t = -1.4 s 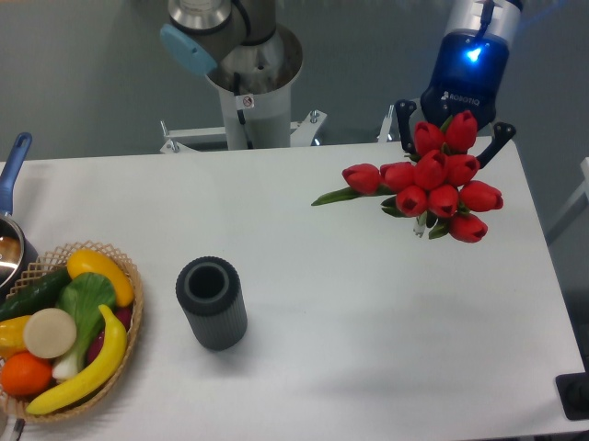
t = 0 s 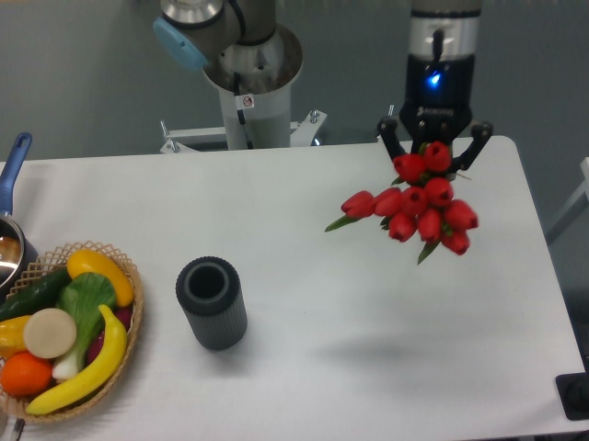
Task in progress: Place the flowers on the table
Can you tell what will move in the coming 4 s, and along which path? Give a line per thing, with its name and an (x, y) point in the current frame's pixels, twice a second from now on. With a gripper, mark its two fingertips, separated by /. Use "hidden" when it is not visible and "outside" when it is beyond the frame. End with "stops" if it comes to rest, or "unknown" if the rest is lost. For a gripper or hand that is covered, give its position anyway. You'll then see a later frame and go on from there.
red tulip bouquet: (421, 201) (400, 220) (389, 236) (385, 248) (381, 257) (376, 264) (373, 267) stops
gripper: (440, 195)/(413, 193) (416, 216)/(393, 211) (413, 227)/(393, 219) (406, 246)/(388, 236) (402, 255)/(384, 245) (397, 262)/(379, 251) (408, 270)/(370, 246) (424, 247)/(377, 225) (462, 203)/(409, 185)

